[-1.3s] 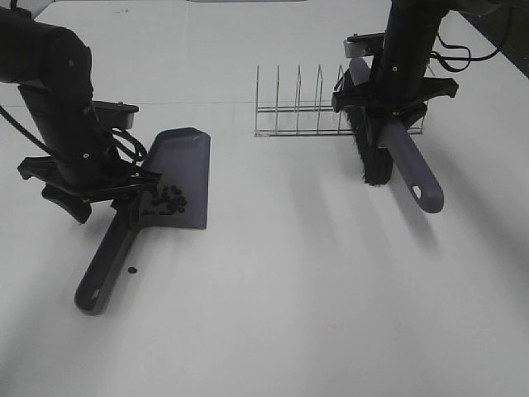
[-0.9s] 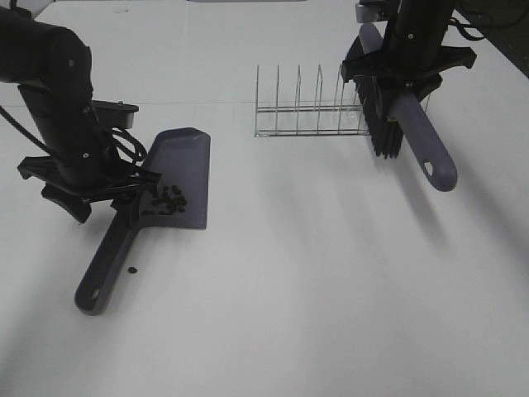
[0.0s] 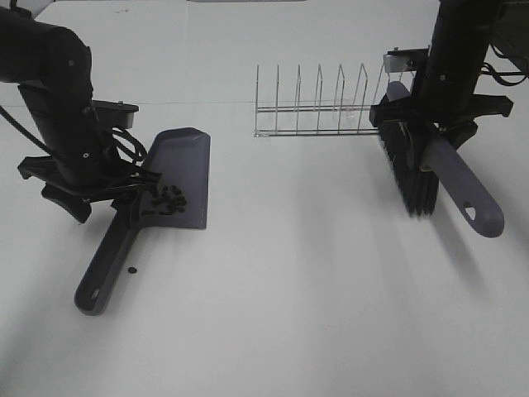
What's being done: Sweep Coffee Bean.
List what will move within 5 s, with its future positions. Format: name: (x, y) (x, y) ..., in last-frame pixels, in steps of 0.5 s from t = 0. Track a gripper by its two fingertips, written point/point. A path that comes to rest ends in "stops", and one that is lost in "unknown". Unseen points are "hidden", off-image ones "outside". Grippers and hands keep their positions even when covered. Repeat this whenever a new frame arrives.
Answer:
grey brush with black bristles: (433, 162) (408, 149) (397, 136) (391, 128) (383, 124) stops
left gripper: (83, 222)/(132, 227) (83, 222)/(132, 227) (84, 222)/(132, 227) (82, 220)/(131, 225) (68, 202)/(119, 208) (26, 160)/(84, 169) outside outside outside outside outside
right gripper: (415, 167)/(449, 162) (394, 155)/(424, 151) (386, 142)/(415, 138) (381, 129)/(415, 127) (374, 102)/(429, 103) (403, 89)/(468, 84) outside outside outside outside outside

